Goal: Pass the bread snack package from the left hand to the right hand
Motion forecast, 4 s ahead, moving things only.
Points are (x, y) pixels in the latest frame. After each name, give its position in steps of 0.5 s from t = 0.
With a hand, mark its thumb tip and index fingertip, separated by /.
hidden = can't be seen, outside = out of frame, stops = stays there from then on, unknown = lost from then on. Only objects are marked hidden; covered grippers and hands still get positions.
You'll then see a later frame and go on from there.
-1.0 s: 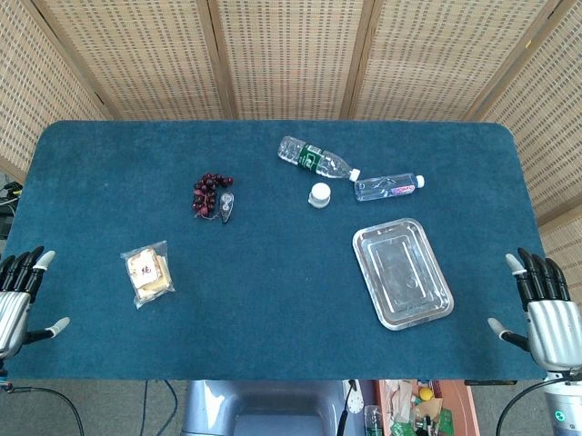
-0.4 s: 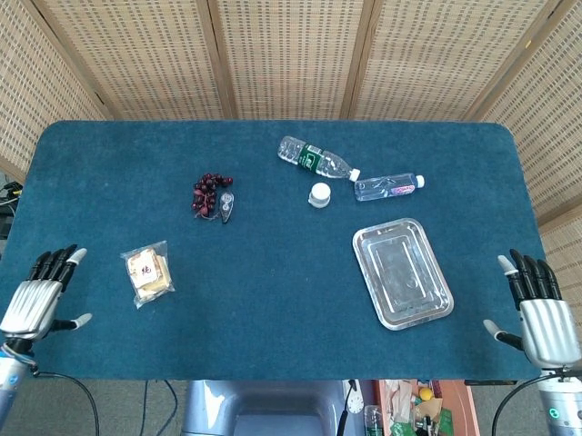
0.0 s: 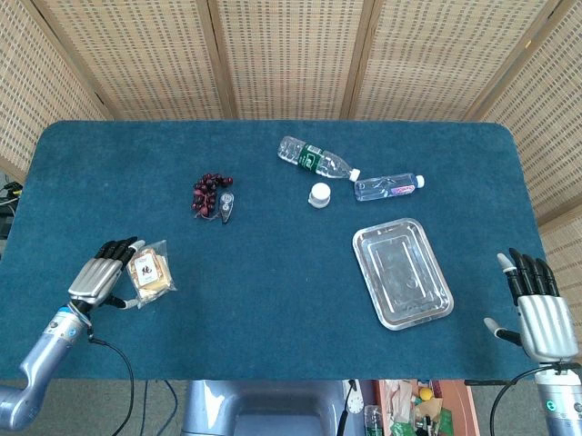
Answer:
bread snack package: (150, 273) (151, 276) (216, 263) (265, 279) (285, 286) (285, 286) (285, 286) (290, 279) (347, 260)
left robot hand: (136, 302)/(144, 242) (141, 289)/(148, 252) (203, 275)/(219, 233) (244, 273)/(270, 221) (167, 259)/(171, 194) (84, 276)/(65, 207) (73, 283)/(51, 215) (74, 283)/(52, 215) (77, 284)/(57, 216)
right robot hand: (486, 319)/(498, 254) (491, 316)/(507, 252) (498, 312)/(518, 247) (493, 312)/(509, 248) (452, 309)/(437, 241) (363, 309)/(314, 271) (286, 306)/(253, 289) (275, 295)/(257, 283) (330, 270)/(319, 257)

